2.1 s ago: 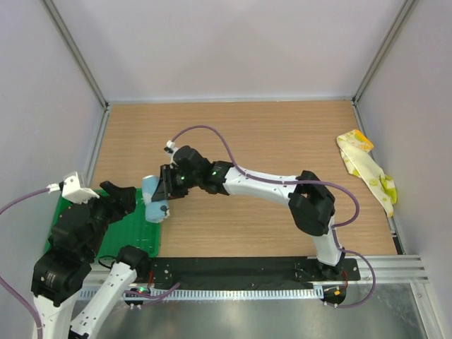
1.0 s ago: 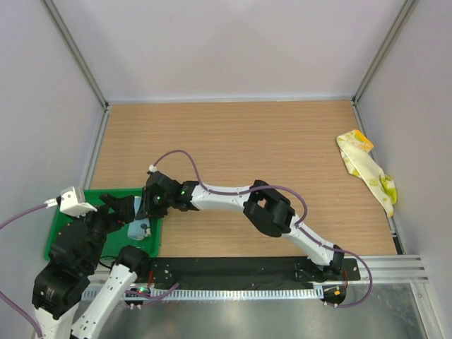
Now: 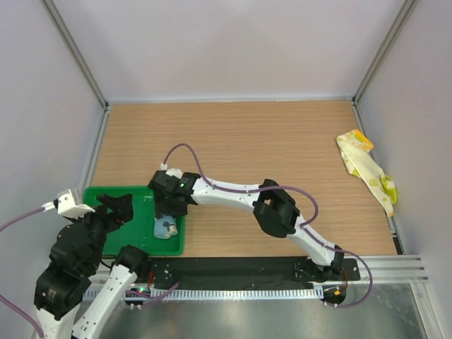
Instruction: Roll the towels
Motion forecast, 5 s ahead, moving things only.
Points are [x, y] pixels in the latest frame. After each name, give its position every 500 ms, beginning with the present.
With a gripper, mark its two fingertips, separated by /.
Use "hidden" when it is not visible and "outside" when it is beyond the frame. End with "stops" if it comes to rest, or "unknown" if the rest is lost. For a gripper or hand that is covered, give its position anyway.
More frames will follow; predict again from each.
yellow-green patterned towel: [367, 169] [367, 169] [367, 169] [367, 169] [367, 169] [367, 169] [367, 169] [342, 169] [285, 168] [260, 170] [246, 170]
robot's left gripper: [109, 202]/[129, 193] [109, 202]/[129, 192] [112, 200]/[132, 191] [146, 187]/[162, 184] [161, 185]/[178, 185] [160, 189]/[177, 189] [159, 188]/[176, 188] [158, 188]/[175, 188] [157, 188]/[176, 187] [164, 185]/[181, 184] [165, 185]/[182, 183]
robot's right gripper: [159, 217]/[174, 216] [159, 211]/[180, 210] [164, 197]/[186, 196] [246, 152]/[267, 156] [309, 144]/[328, 151] [333, 136]/[349, 143] [342, 148]/[345, 150] [328, 152]/[328, 152] [260, 169]/[278, 172] [275, 167]/[293, 172] [286, 167]/[301, 173]

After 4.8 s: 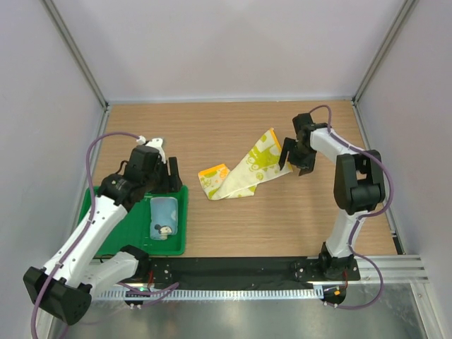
yellow-green patterned towel: [246, 170] [246, 170] [245, 169] [259, 169] [277, 176] [278, 176] [278, 176] [273, 177] [269, 178] [265, 179] [262, 179]
robot's left gripper: [164, 184]/[181, 183] [165, 187]/[182, 186] [164, 187]/[181, 186] [166, 188]/[183, 187] [200, 184]/[213, 182] [214, 193]/[226, 192] [217, 186]/[228, 185] [227, 186]/[227, 186] [229, 176]/[229, 176] [219, 156]/[219, 156] [193, 175]/[193, 175]
robot's right gripper: [282, 169]/[300, 174] [286, 167]/[294, 170] [286, 161]/[286, 161] [328, 141]/[328, 141] [315, 180]/[315, 180] [314, 181]/[314, 181] [313, 182]/[313, 182] [312, 181]/[312, 181] [313, 171]/[313, 171] [325, 166]/[325, 166] [337, 182]/[337, 182]

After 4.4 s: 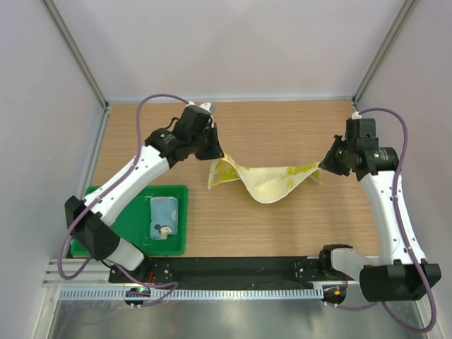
blue rolled towel: [164, 218] [164, 218] [164, 218] [164, 218] [164, 218] [164, 218] [164, 218] [157, 217] [153, 217] stops
green plastic tray: [131, 220] [131, 220] [131, 220] [131, 220] [131, 220] [131, 220] [131, 220] [124, 220] [120, 220] stops
yellow-green patterned towel: [266, 179] [262, 179] [259, 180] [255, 181] [255, 177] stops
robot's left gripper: [223, 155]/[223, 155] [195, 170]/[195, 170] [193, 175]/[193, 175] [197, 157]/[197, 157] [188, 149]/[193, 145] [201, 154]/[208, 151] [198, 206]/[207, 205] [187, 212]/[195, 211] [180, 211]/[188, 209] [190, 209]/[198, 206] [191, 205]/[197, 204]
robot's right gripper: [322, 166]/[322, 166] [338, 180]/[338, 180] [319, 175]/[319, 175] [306, 147]/[310, 150] [311, 124]/[325, 134] [305, 143]/[320, 153] [297, 155]/[311, 164] [295, 156]/[308, 165] [295, 157]/[308, 166] [296, 160]/[309, 168] [297, 163]/[310, 171]

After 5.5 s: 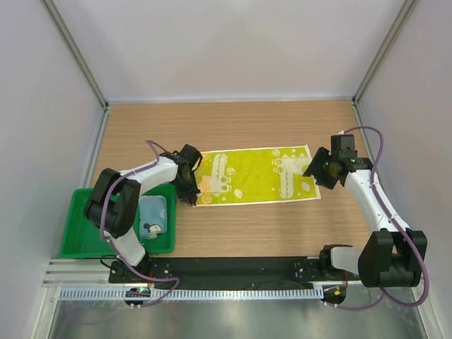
yellow-green patterned towel: [255, 177] [255, 176] [254, 175] [254, 175] [254, 174] [253, 175] [253, 170] [250, 167] [249, 165] stops
robot's left gripper: [194, 204]/[194, 204] [193, 199]/[193, 199] [193, 195]/[193, 195] [192, 195]/[192, 195] [191, 193]/[191, 193] [188, 195]/[188, 195] [193, 176]/[193, 176] [190, 165]/[190, 165] [190, 159]/[190, 159] [189, 157]/[189, 157] [185, 151]/[194, 147]
robot's right gripper: [305, 175]/[317, 182] [313, 189]/[327, 199] [314, 195]/[323, 204] [317, 197]/[318, 198] [318, 192]/[318, 192] [321, 190]/[321, 190] [319, 172]/[319, 172] [315, 160]/[315, 160] [311, 152]/[311, 152] [309, 155]/[309, 155] [304, 143]/[314, 152]

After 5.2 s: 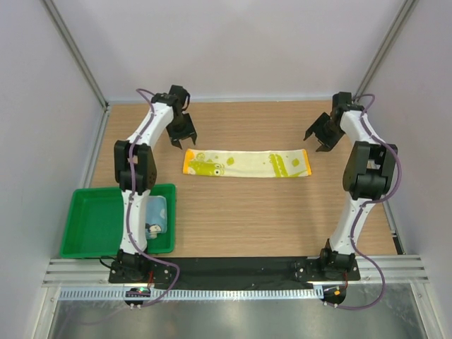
yellow-green patterned towel: [247, 163] [247, 163] [248, 163] [250, 163] [252, 164] [255, 164] stops
robot's left gripper: [183, 148]/[194, 143] [191, 167]/[198, 164] [193, 171]/[199, 170] [192, 176]/[197, 175] [192, 175]/[197, 174] [193, 175]/[198, 173] [194, 175]/[201, 173] [183, 156]/[197, 152] [181, 160]/[194, 157] stops
robot's right gripper: [305, 140]/[316, 150] [282, 157]/[282, 157] [288, 174]/[288, 174] [299, 176]/[299, 176] [307, 177]/[307, 177] [317, 177]/[317, 177] [329, 161]/[337, 166] [312, 179]/[318, 186] [313, 176]/[319, 183] [316, 176]/[321, 181] [319, 174]/[320, 176]

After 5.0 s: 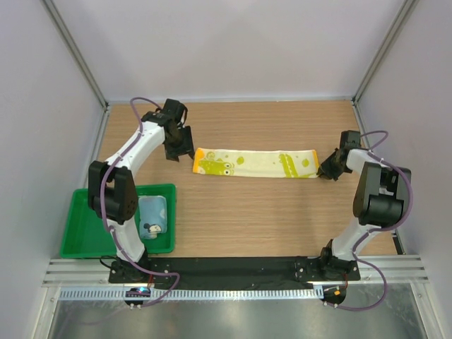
yellow-green patterned towel: [256, 164] [266, 164] [259, 163] [252, 161] [247, 159] [241, 160] [234, 164] stops
robot's left gripper: [180, 160]/[193, 157] [180, 160]/[192, 157] [180, 160]/[192, 157] [179, 160]/[191, 157] [179, 161]/[191, 158] [178, 161]/[190, 158] [177, 162]/[189, 158] [177, 162]/[188, 159] [181, 165]/[192, 162] [195, 169]/[207, 165] [209, 159]/[209, 159]
robot's right gripper: [319, 174]/[320, 176] [331, 169]/[331, 169] [317, 152]/[317, 152] [281, 129]/[281, 129] [255, 134]/[256, 134] [234, 137]/[235, 137] [212, 160]/[212, 160] [199, 172]/[212, 171] [218, 153]/[231, 154] [251, 165]/[257, 166] [260, 175]/[264, 176]

